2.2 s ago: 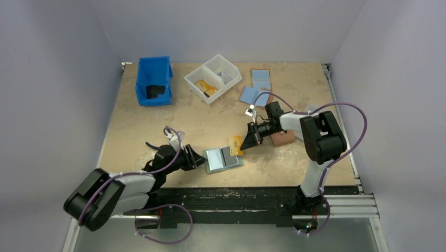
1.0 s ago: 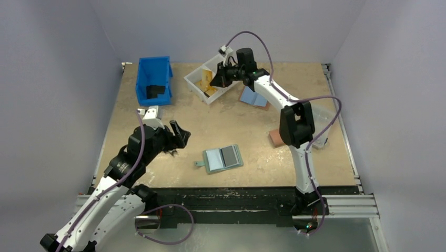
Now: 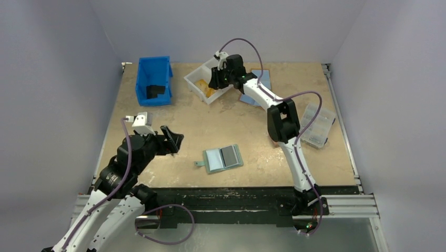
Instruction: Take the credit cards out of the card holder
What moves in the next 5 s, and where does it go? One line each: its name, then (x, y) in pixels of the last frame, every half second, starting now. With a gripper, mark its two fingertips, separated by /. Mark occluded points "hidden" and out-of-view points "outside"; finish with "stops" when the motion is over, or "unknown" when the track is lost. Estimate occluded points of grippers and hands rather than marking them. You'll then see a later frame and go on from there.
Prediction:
robot's left gripper: (165, 136)/(182, 135) (183, 144)/(198, 143) (201, 150)/(210, 148) (207, 150)/(217, 149) (208, 153)/(218, 152) (210, 152)/(219, 151) (209, 151)/(219, 150) (209, 151)/(219, 149) (208, 153)/(217, 150) (212, 154)/(218, 152) (216, 157)/(222, 155)
robot's right gripper: (209, 86)/(213, 84) (215, 90)/(218, 88) (235, 134)/(236, 129) (247, 141)/(248, 137) (247, 143)/(247, 137) (246, 145)/(247, 140) (242, 148)/(242, 144) (239, 151)/(239, 148) (237, 151)/(237, 149) (234, 154)/(234, 154) (234, 154)/(234, 153)

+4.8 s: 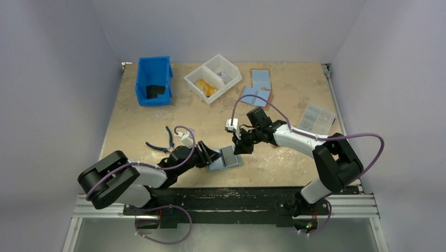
robot's right gripper: (234, 153)/(234, 153) (233, 155)/(233, 155) (231, 155)/(231, 155) (227, 157)/(227, 157) (230, 155)/(230, 154) (230, 154)/(230, 154) (228, 156)/(228, 156) (224, 163)/(224, 163) (230, 153)/(230, 153) (229, 156)/(229, 156) (229, 157)/(229, 156)

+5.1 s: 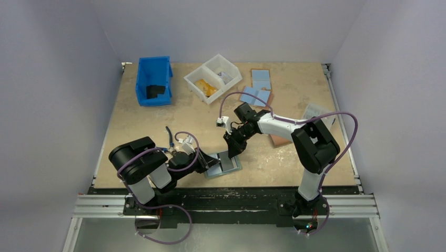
black credit card: (226, 161) (226, 161) (226, 161) (226, 161) (224, 162) (222, 163) (219, 163) (214, 163) (213, 163) (215, 163) (222, 162)
robot's left gripper: (219, 161)/(220, 160) (219, 160)/(220, 160) (219, 160)/(220, 160) (219, 161)/(220, 160) (219, 161)/(220, 161) (218, 162)/(218, 162) (214, 163)/(214, 162) (208, 161)/(209, 161) (206, 162)/(207, 162) (210, 162)/(210, 162) (217, 161)/(217, 161)

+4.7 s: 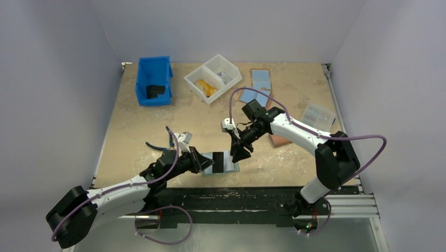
black credit card: (218, 162) (226, 163) (230, 163) (233, 164) (233, 161) (234, 157) (236, 151) (237, 148) (239, 145) (240, 143) (241, 142)
robot's left gripper: (213, 161)/(214, 161) (221, 161)/(221, 161) (228, 162)/(229, 162) (229, 161)/(230, 161) (224, 156)/(227, 157) (214, 150)/(224, 151) (210, 152)/(221, 151) (210, 154)/(219, 150) (210, 154)/(218, 148) (212, 156)/(216, 143) (228, 149)/(231, 134)
robot's right gripper: (233, 161)/(231, 155) (235, 158)/(233, 151) (235, 159)/(233, 152) (235, 161)/(235, 161) (235, 159)/(235, 159) (238, 153)/(238, 153) (240, 148)/(240, 148) (242, 146)/(242, 146) (243, 144)/(243, 144) (244, 141)/(244, 141) (245, 141)/(245, 141)

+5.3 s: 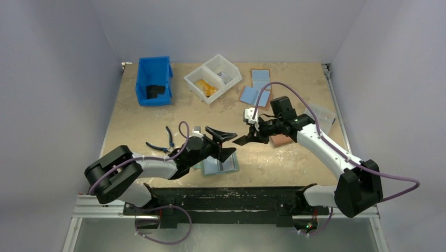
black credit card: (242, 141) (242, 141) (240, 141) (237, 141) (223, 128) (209, 114) (186, 101) (161, 91) (154, 88) (156, 88) (157, 90)
robot's left gripper: (235, 148)/(236, 135) (241, 143)/(241, 137) (242, 139)/(242, 139) (239, 145)/(239, 144) (220, 138)/(221, 138) (205, 120)/(206, 120) (185, 105)/(186, 105) (158, 95)/(159, 96) (152, 91)/(153, 92) (153, 91)/(159, 91) (127, 78)/(147, 71)
robot's right gripper: (246, 140)/(246, 140) (244, 141)/(244, 141) (245, 142)/(245, 139) (247, 153)/(245, 138) (251, 149)/(249, 133) stops

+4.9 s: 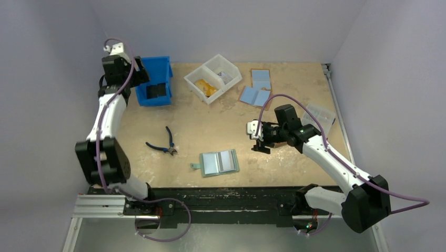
robot's left gripper: (131, 79)/(148, 74) (160, 110)/(174, 104) (181, 133)/(194, 131) (198, 148)/(214, 149) (201, 152)/(219, 154) (203, 156)/(221, 154) (219, 154)/(236, 152) (221, 159)/(236, 158) (219, 162)/(232, 161) (219, 162)/(229, 161) (213, 162)/(222, 161)
robot's right gripper: (251, 149)/(251, 133) (257, 145)/(259, 129) (260, 145)/(263, 128) (259, 146)/(262, 130) (259, 147)/(262, 131) (256, 145)/(258, 130) stops

